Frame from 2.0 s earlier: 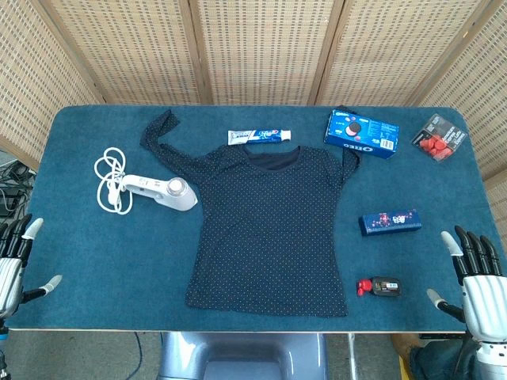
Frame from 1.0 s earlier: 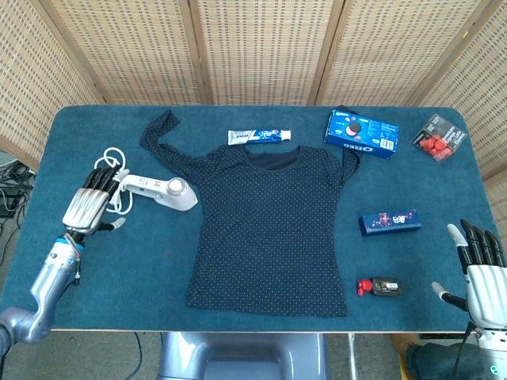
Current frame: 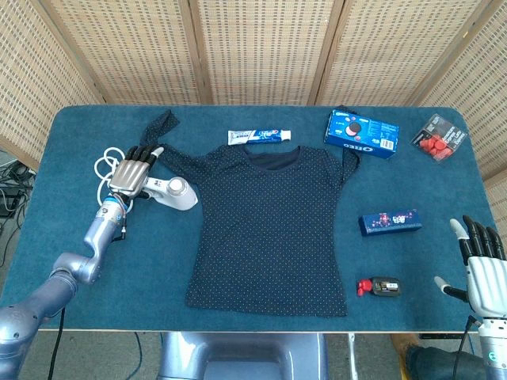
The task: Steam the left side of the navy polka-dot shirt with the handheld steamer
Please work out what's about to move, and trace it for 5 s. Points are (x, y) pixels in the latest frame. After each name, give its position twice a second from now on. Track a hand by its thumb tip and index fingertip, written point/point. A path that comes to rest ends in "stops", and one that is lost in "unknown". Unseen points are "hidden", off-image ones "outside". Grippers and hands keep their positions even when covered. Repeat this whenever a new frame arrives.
white handheld steamer: (154, 188) (157, 187) (161, 186) (159, 187) (157, 186) (174, 191) (214, 205) (220, 195) (222, 194) (224, 198) (226, 205)
left robot hand: (154, 192)/(162, 149) (162, 189)/(169, 146) (166, 188)/(172, 172) (162, 189)/(166, 177) (158, 188)/(161, 176) (174, 193)/(178, 181) (214, 207)/(220, 195) (222, 198)/(227, 186) (224, 197)/(229, 185) (227, 202)/(232, 191) (229, 209)/(234, 199)

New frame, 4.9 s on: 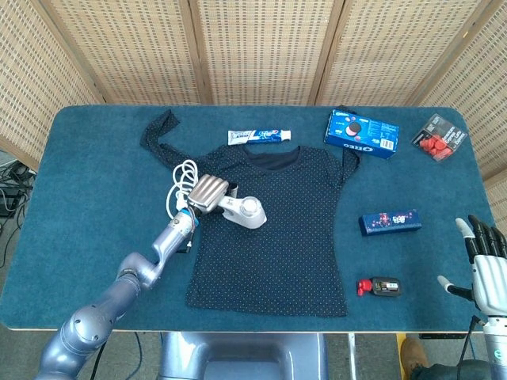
white handheld steamer: (226, 203) (229, 215) (232, 231) (234, 248) (236, 263) (234, 265) (223, 241) (219, 223) (215, 223) (219, 239) (224, 255)
left robot hand: (228, 207)/(234, 196) (231, 218)/(238, 208) (236, 234)/(244, 226) (238, 251)/(247, 246) (241, 265)/(250, 263) (239, 266)/(248, 263) (227, 243)/(235, 238) (221, 226)/(227, 218) (217, 226)/(223, 218) (221, 241)/(229, 235) (226, 256)/(235, 252)

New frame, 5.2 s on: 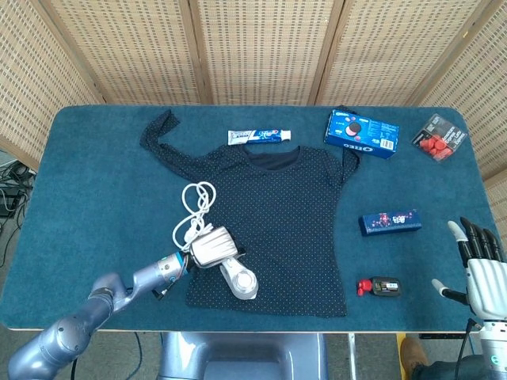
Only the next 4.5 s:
white handheld steamer: (224, 258) (214, 250) (212, 253) (217, 265) (203, 245) (177, 214) (129, 177) (129, 186) (138, 195) (140, 197)
left robot hand: (227, 260)/(236, 256) (216, 251)/(225, 249) (213, 253)/(222, 252) (218, 266)/(228, 266) (205, 246)/(214, 244) (178, 216)/(185, 209) (128, 180)/(132, 168) (130, 189)/(133, 172) (139, 200)/(153, 160) (143, 211)/(154, 165)
right robot hand: (433, 280)/(450, 222) (432, 281)/(448, 222) (432, 281)/(448, 222) (432, 281)/(448, 222) (431, 281)/(446, 223) (429, 282)/(443, 224) (425, 283)/(438, 226) (423, 283)/(434, 225) stops

